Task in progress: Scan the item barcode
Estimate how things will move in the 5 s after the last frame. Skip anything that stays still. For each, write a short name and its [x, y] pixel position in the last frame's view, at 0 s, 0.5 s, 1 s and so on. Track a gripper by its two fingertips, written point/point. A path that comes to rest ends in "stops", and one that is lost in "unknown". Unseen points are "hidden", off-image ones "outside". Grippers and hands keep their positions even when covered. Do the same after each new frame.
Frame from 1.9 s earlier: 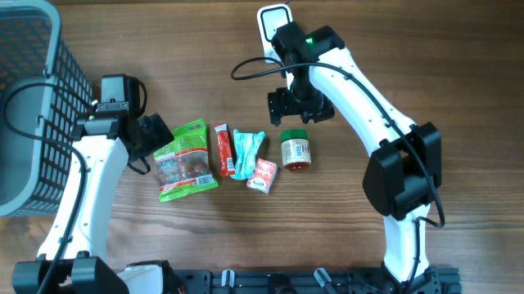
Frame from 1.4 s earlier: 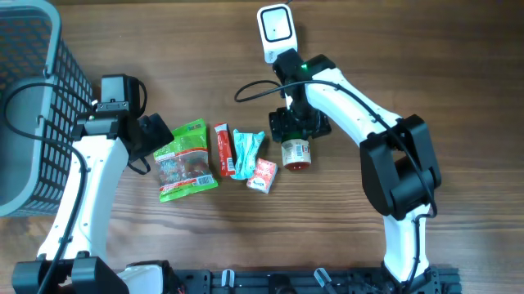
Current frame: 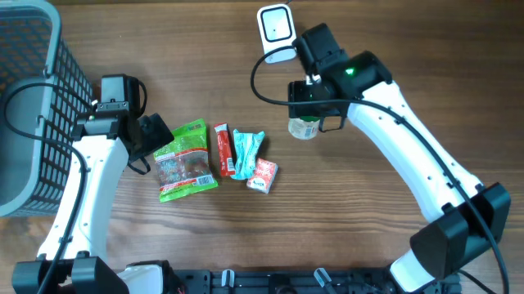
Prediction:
small jar with green lid: [305, 123] [303, 133] [305, 134] [307, 134] stops
robot's right gripper: [294, 105]/[322, 103] [293, 120]/[319, 120] [295, 119]/[321, 119] [290, 124]/[327, 118] [300, 95]/[342, 97] [292, 128]/[326, 132] [297, 130]/[326, 133] [299, 134]/[325, 130] [291, 120]/[330, 109] [292, 137]/[327, 128] [294, 144]/[324, 136]

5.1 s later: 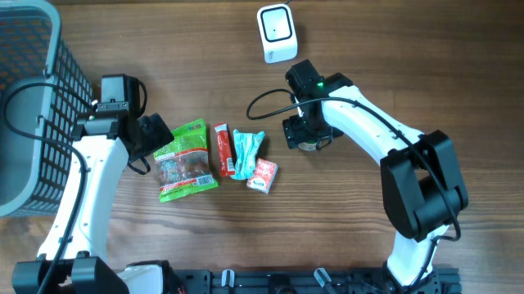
small jar with green lid: [309, 134] [309, 136] [310, 102] [305, 76] [293, 34] hidden hidden hidden hidden hidden [418, 131]
robot's right gripper: [292, 142]/[323, 134] [296, 142]/[320, 136] [299, 110]/[326, 105] [294, 83]/[321, 78] [280, 38]/[307, 36] outside outside outside [369, 82]/[397, 85] [394, 127]/[429, 144] [352, 86]/[387, 99]

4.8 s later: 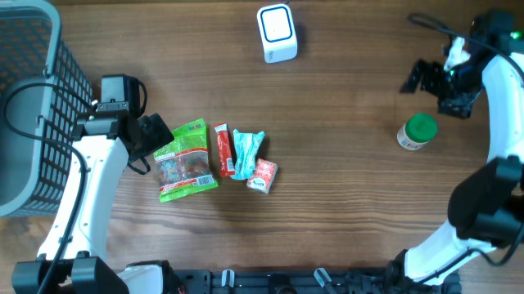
teal packet: [246, 154] [246, 154] [246, 154] [246, 154] [246, 154] [247, 154] [291, 151] [323, 151] [328, 154] [334, 158] [337, 161]
red stick sachet: [224, 149] [224, 150] [224, 150] [224, 150] [224, 150] [225, 151] [236, 146] [242, 142] stops
robot's right gripper: [399, 89]/[434, 107] [280, 105]/[311, 112] [244, 149]/[260, 149] [244, 155]/[256, 157] [247, 155]/[258, 157] [249, 155]/[255, 156] [311, 132]/[312, 132] [324, 152]/[344, 151] [338, 157]/[338, 157] [336, 165]/[336, 165] [325, 171]/[330, 172]

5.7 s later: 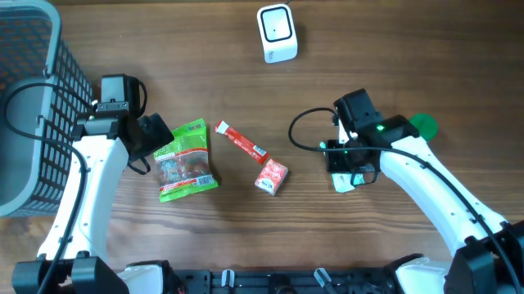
teal packet: [340, 167] [341, 166] [338, 166] [334, 166] [334, 166] [332, 165] [330, 165] stops
robot's right gripper: [337, 165]/[338, 165] [350, 175]/[350, 175] [341, 180]/[359, 179] [333, 174]/[349, 173] [334, 184]/[334, 184] [330, 184]/[330, 184] [306, 170]/[320, 171] [335, 178]/[337, 178] [329, 181]/[344, 181] [325, 174]/[345, 174] [341, 191]/[341, 191]

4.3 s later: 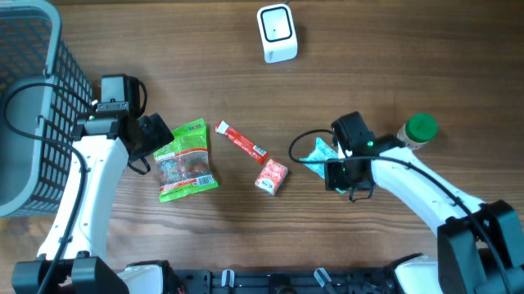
teal packet: [327, 165] [327, 165] [327, 162] [327, 159] [328, 161] [329, 166] [331, 157] [331, 154] stops
robot's right gripper: [327, 182]/[346, 182] [349, 190]/[349, 190] [308, 187]/[312, 188] [312, 143]/[332, 142] [327, 144]/[345, 144] [339, 161]/[357, 165] [334, 151]/[349, 156] [320, 166]/[337, 175] [301, 147]/[321, 157] [342, 142]/[364, 155] [341, 149]/[358, 158]

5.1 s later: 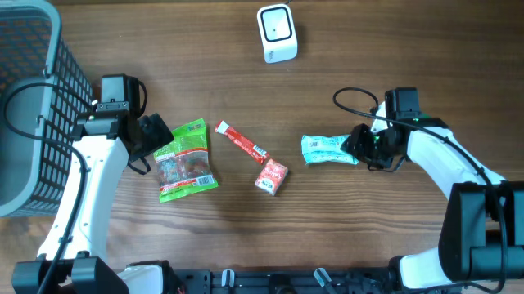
teal packet: [330, 150] [334, 143] [339, 136] [354, 131] [363, 32] hidden hidden hidden [345, 123] [363, 151] [370, 150]
robot's right gripper: [342, 147]/[357, 156] [346, 154]/[348, 155] [355, 136]/[356, 136] [366, 138]/[368, 138] [391, 25]/[394, 25] outside [281, 10]/[282, 9] outside [352, 109]/[354, 108] [371, 133]/[390, 126] [338, 131]/[343, 132]

